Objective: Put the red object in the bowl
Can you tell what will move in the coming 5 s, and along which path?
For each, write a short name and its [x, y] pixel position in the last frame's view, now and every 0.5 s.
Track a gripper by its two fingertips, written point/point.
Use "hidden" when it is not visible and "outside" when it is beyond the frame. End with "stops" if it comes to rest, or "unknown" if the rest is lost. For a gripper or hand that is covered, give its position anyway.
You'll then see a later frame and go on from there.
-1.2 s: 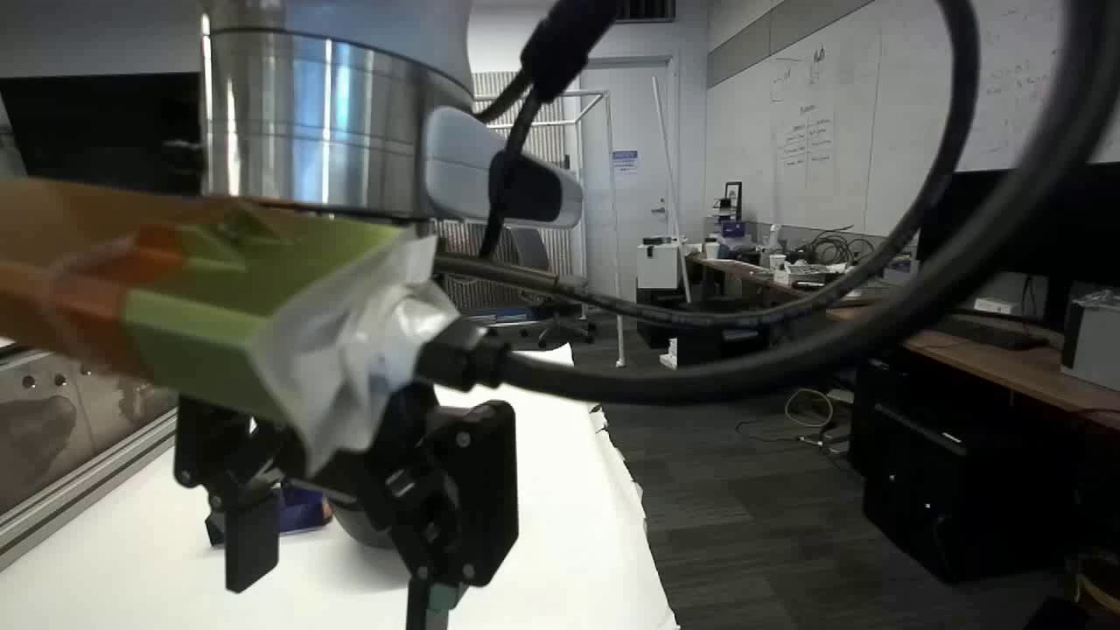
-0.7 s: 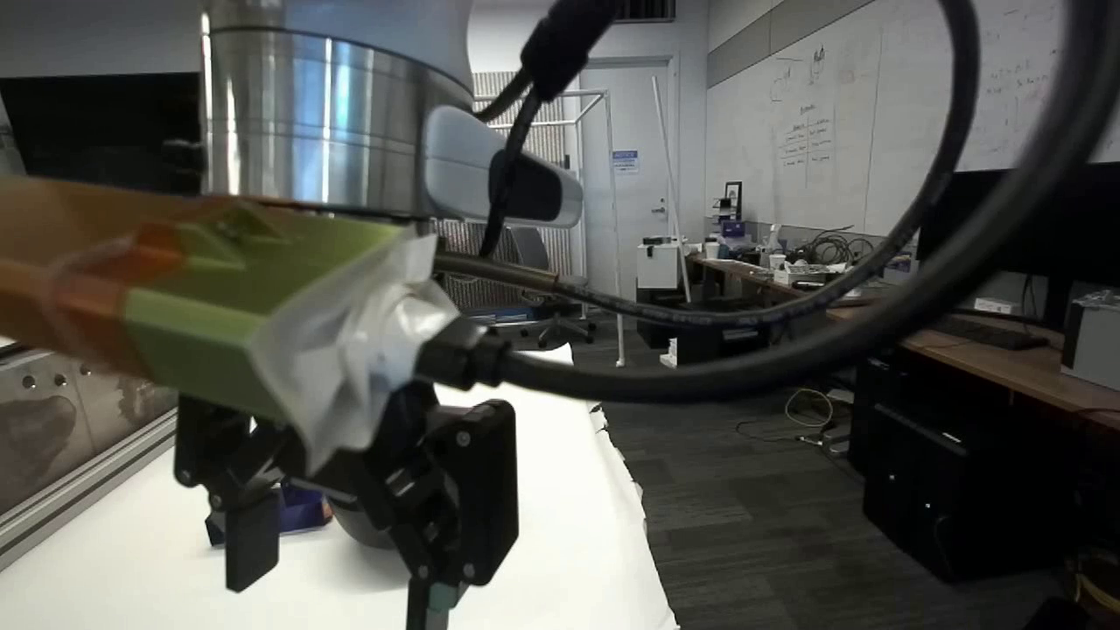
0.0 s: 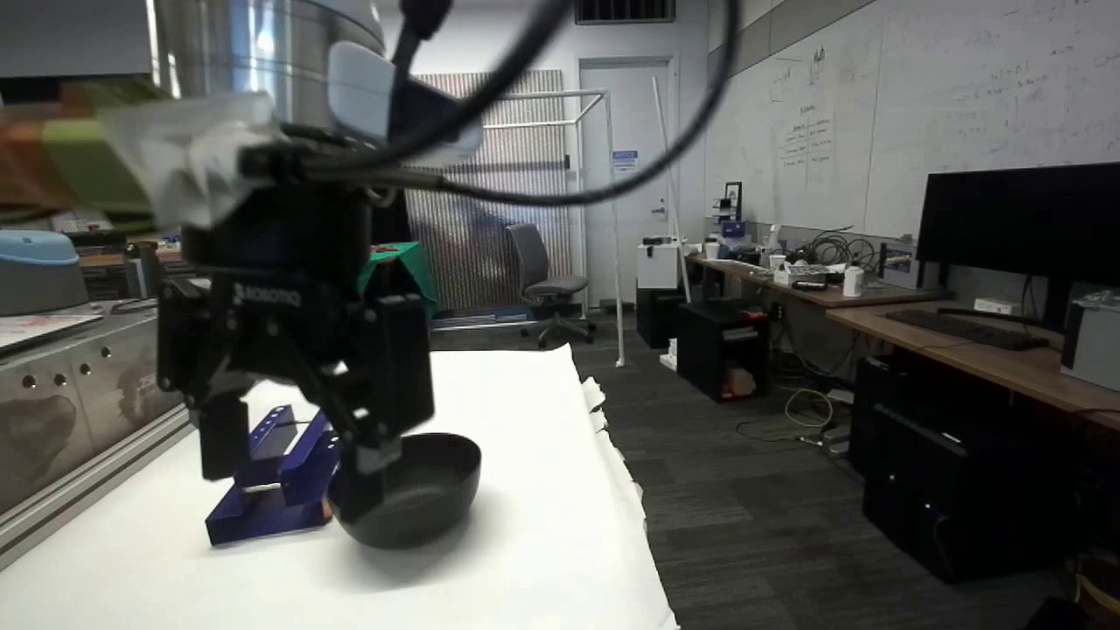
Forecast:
red T-handle hex key: hidden hidden [319, 385] [319, 385] [319, 385] [319, 385] [319, 385] [319, 385] [322, 384] [339, 378] [349, 373]
blue tool rack: [283, 474] [283, 474] [283, 474] [283, 474] [283, 474] [283, 474] [283, 474] [283, 474] [284, 473] [296, 463] [306, 457]
gripper: [360, 519]/[232, 482] [272, 345]/[195, 349] [285, 319]/[217, 331] [296, 326]/[236, 337] [323, 343]/[271, 352] [330, 339]/[296, 338] [293, 365]/[280, 359] [295, 362]/[292, 349] [308, 371]/[310, 359] [319, 369]/[319, 364] [326, 367]/[327, 364]

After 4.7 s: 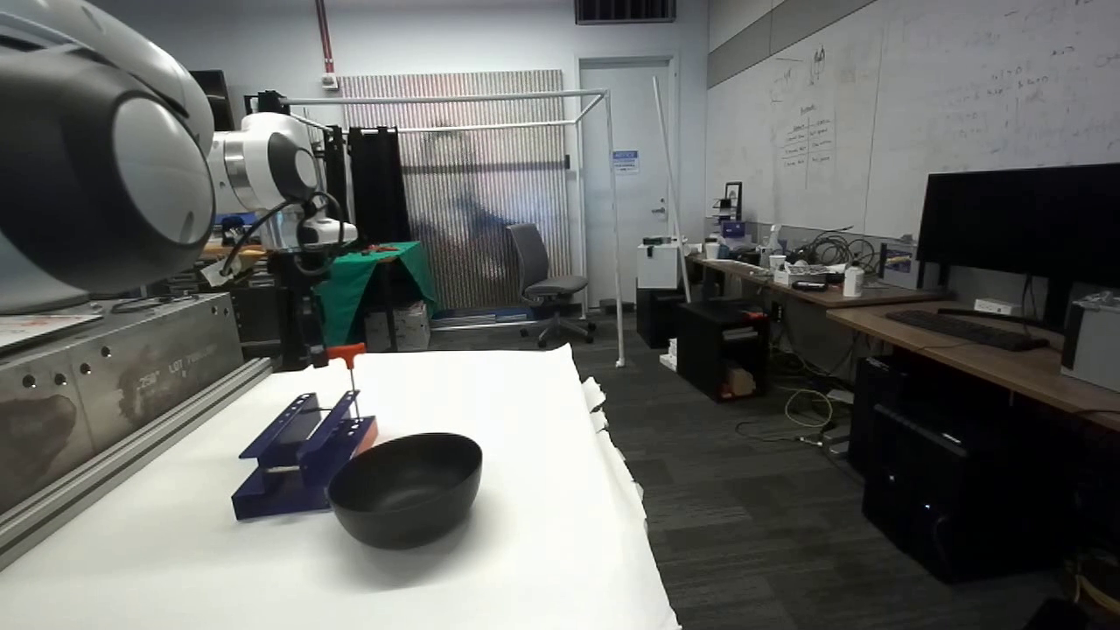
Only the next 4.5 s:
red T-handle hex key: [348, 374] [349, 369] [339, 317] [358, 293] [397, 336] [407, 383] [408, 424] [399, 448] [394, 459] [389, 470]
gripper: [324, 366]/[324, 363] [327, 364]/[327, 361] [316, 307]/[317, 305] [333, 278]/[335, 277] [370, 320]/[372, 321] [382, 361]/[384, 363] [383, 408]/[386, 410] [369, 431]/[370, 433] [347, 433]/[351, 439] [333, 407]/[325, 416]

